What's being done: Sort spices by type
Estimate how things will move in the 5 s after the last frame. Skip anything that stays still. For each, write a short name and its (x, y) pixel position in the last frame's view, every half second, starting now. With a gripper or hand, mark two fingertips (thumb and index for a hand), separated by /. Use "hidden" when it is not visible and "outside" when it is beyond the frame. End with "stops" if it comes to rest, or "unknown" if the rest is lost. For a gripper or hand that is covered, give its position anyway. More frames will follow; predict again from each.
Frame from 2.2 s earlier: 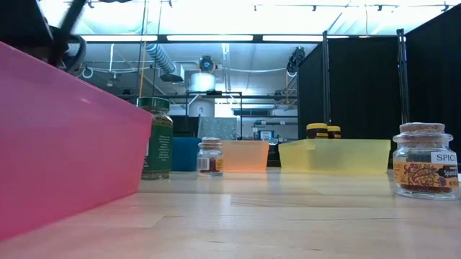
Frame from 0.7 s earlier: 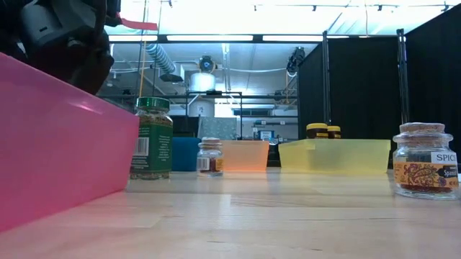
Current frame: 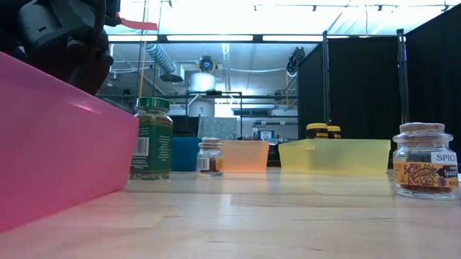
robot's left gripper: outside outside outside outside outside outside (149, 35)/(136, 25) (180, 54)/(169, 52) (166, 90)/(150, 84) (171, 90)/(155, 83) (162, 112)/(144, 107)

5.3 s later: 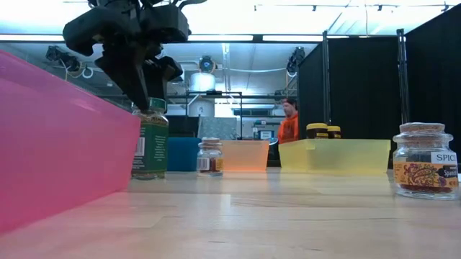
green-lidded herb jar: (148, 139) (148, 139) (150, 121) (153, 81) (91, 49) (54, 53) (33, 81) (12, 110) (4, 121) stops
robot's left gripper: (161, 115)/(144, 111) (160, 115)/(146, 113) (165, 95)/(154, 90) (167, 57)/(154, 49) (123, 26)/(103, 3) (61, 41)/(32, 14) (38, 84)/(4, 63) (38, 75)/outside (15, 68)/outside outside (57, 42)/outside
robot's right gripper: outside outside outside outside outside outside outside outside outside outside (403, 56)/(375, 56)

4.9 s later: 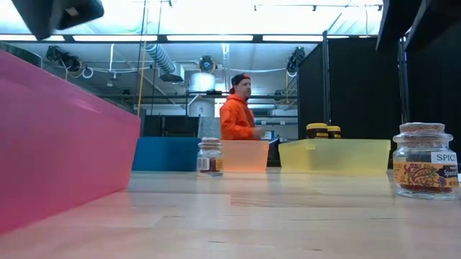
corked glass spice jar with orange label: (425, 161) (425, 161) (424, 162) (427, 162) (430, 163) (431, 163) (405, 160) (311, 129) (255, 110) (250, 122) (247, 142)
human hand: (261, 128)/(265, 131) (318, 99)/(328, 102) (323, 104)/(331, 105) outside outside outside outside (291, 120)/(293, 119) (290, 118)/(292, 117) outside outside
robot's left gripper: (48, 36)/outside (85, 36)/outside outside outside outside outside outside outside (113, 1)/outside (117, 9)/outside (117, 10)/outside
robot's right gripper: (401, 54)/(374, 54) (383, 53)/(358, 67) (420, 127)/(388, 126) (417, 107)/(376, 118) (409, 120)/(371, 131) (421, 158)/(382, 159) (396, 156)/(377, 157) (293, 124)/(290, 126) (235, 100)/(240, 99) (245, 113)/(252, 114) (238, 142)/(245, 142)

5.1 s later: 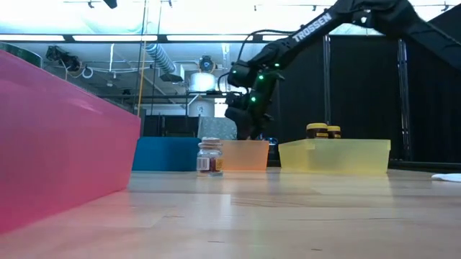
corked glass spice jar with barcode: (210, 157) (210, 157) (210, 157) (210, 157) (210, 157) (210, 157) (210, 157) (226, 161) (204, 163) (207, 163) (207, 161)
robot's left gripper: (116, 10)/outside (116, 10)/outside (116, 10)/outside (115, 10)/outside (110, 5)/outside (104, 1)/outside (105, 0)/outside (107, 0)/outside stops
robot's right gripper: (237, 142)/(243, 142) (230, 143)/(239, 143) (234, 129)/(244, 130) (218, 75)/(216, 94) (215, 119)/(207, 120) (199, 122)/(198, 125) (199, 148)/(199, 146) (201, 149)/(201, 148) (205, 135)/(204, 135) (205, 145)/(200, 139) (204, 166)/(206, 159)

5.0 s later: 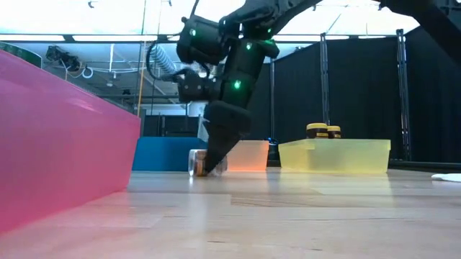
corked glass spice jar with barcode: (207, 163) (216, 141) (226, 119) (238, 112) (247, 127) (243, 143) (239, 154) (236, 157) stops
robot's left gripper: outside outside outside (107, 1)/outside (106, 1)/outside (108, 1)/outside (109, 1)/outside (110, 1)/outside outside outside outside
robot's right gripper: (203, 165)/(205, 157) (207, 168)/(207, 164) (228, 135)/(224, 125) (249, 110)/(241, 101) (253, 124)/(242, 119) (256, 135)/(244, 132) (259, 145)/(241, 140) (254, 132)/(238, 123) (258, 50)/(256, 42) outside (361, 23)/(353, 41)

